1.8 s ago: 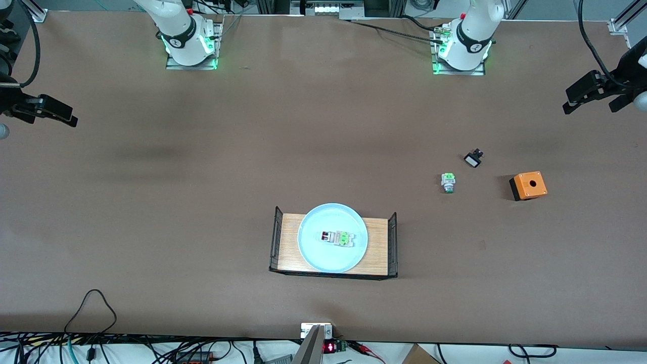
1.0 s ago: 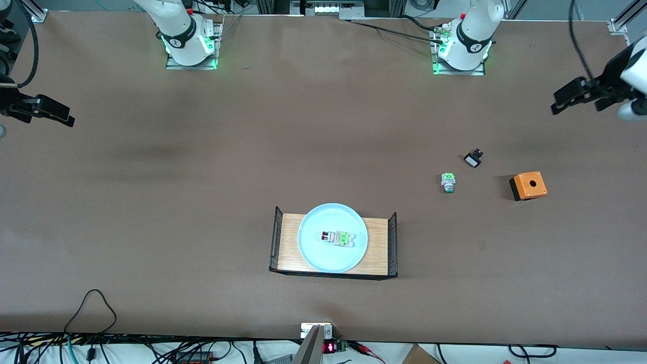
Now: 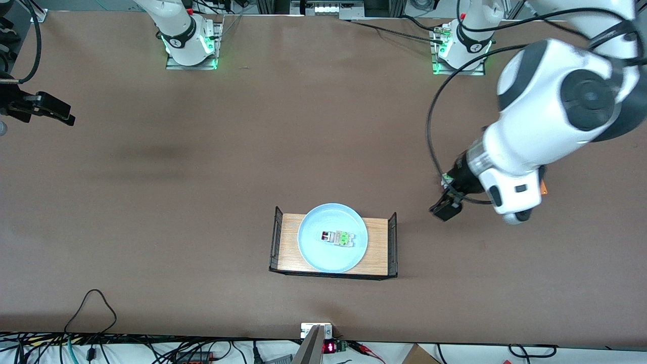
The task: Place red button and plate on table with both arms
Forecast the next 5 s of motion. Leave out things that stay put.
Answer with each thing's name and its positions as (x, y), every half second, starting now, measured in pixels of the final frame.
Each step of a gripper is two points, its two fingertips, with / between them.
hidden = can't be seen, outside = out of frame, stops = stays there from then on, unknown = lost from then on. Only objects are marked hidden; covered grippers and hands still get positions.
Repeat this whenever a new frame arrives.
red push button with white and green body: (338, 239) (338, 239) (338, 239) (338, 239) (338, 239) (338, 238) (339, 238) (352, 231) (399, 219) (464, 223) (481, 223)
robot's left gripper: (433, 210)/(449, 178) (380, 233)/(390, 200) (339, 239)/(350, 211) (331, 245)/(343, 218) (335, 250)/(346, 224) (339, 250)/(347, 230) (340, 248)/(345, 235) (349, 243)/(355, 230) (399, 232)/(408, 219) (461, 236)/(473, 226) (497, 234)/(510, 229)
robot's right gripper: (31, 119)/(72, 122) (33, 115)/(74, 118) (31, 115)/(71, 118) (30, 115)/(71, 118) (30, 115)/(71, 118) (30, 115)/(71, 118) (31, 115)/(71, 119) (31, 116)/(72, 120) (29, 116)/(69, 119) (61, 121)/(100, 123) (140, 141)/(176, 143)

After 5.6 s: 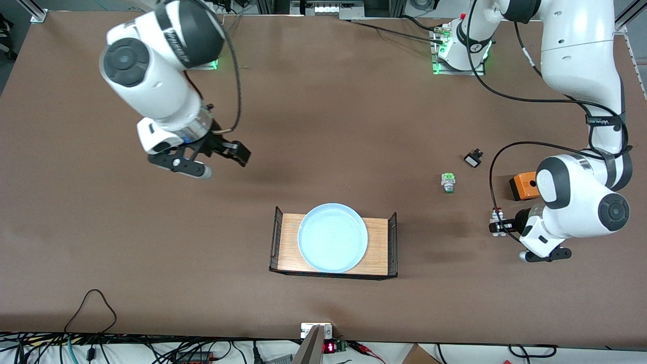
light blue plate: (333, 238) (333, 238) (333, 238) (333, 238) (333, 238) (333, 238) (332, 237) (328, 237) (339, 234) (330, 228) (303, 219)
robot's left gripper: (491, 229)/(504, 228) (490, 228)/(503, 228) (484, 232)/(502, 232) (500, 244)/(528, 243) (540, 220)/(576, 217) (554, 173)/(596, 170) (564, 136)/(609, 135) (569, 125)/(615, 124) (580, 125)/(625, 123) (581, 124)/(626, 122) (584, 121)/(629, 119)
robot's right gripper: (212, 155)/(244, 164) (260, 161)/(283, 179) (287, 174)/(303, 195) (296, 190)/(310, 212) (301, 200)/(314, 221) (305, 206)/(313, 220) (307, 209)/(312, 218) (310, 212)/(311, 213) (319, 210)/(319, 211) (312, 194)/(312, 195) (285, 192)/(286, 193)

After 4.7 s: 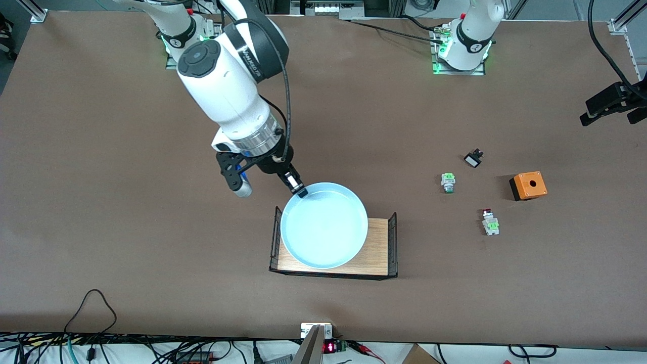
light blue plate: (323, 225) (288, 214) (228, 193) (180, 175) (172, 169) (169, 164) (174, 161) stops
robot's left gripper: (583, 122)/(628, 120) (584, 121)/(629, 119) (584, 121)/(629, 119) (585, 121)/(629, 119) (585, 121)/(629, 119) (585, 121)/(630, 119) (583, 122)/(628, 120) (582, 137)/(626, 135) (581, 138)/(625, 137) stops
robot's right gripper: (303, 194)/(304, 195) (261, 184)/(262, 185) (187, 166)/(187, 167) (143, 162)/(144, 162) (139, 160)/(139, 160) (141, 160)/(141, 160) (145, 157)/(146, 157) (145, 155)/(150, 156) (147, 159)/(168, 161) (135, 157)/(162, 161) (94, 146)/(127, 150)

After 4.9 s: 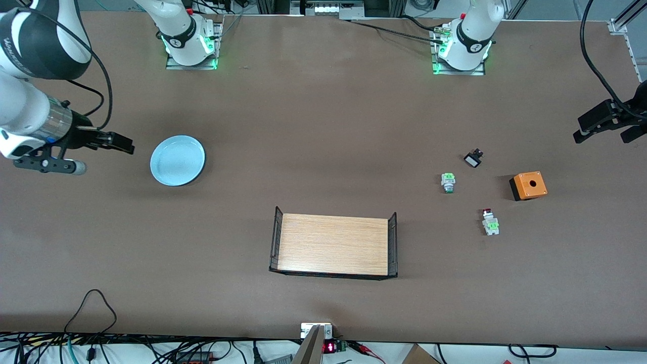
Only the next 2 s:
robot's right gripper: (99, 147)/(132, 151) (67, 145)/(105, 149) (53, 144)/(92, 146) (54, 143)/(92, 145) (44, 145)/(84, 147)

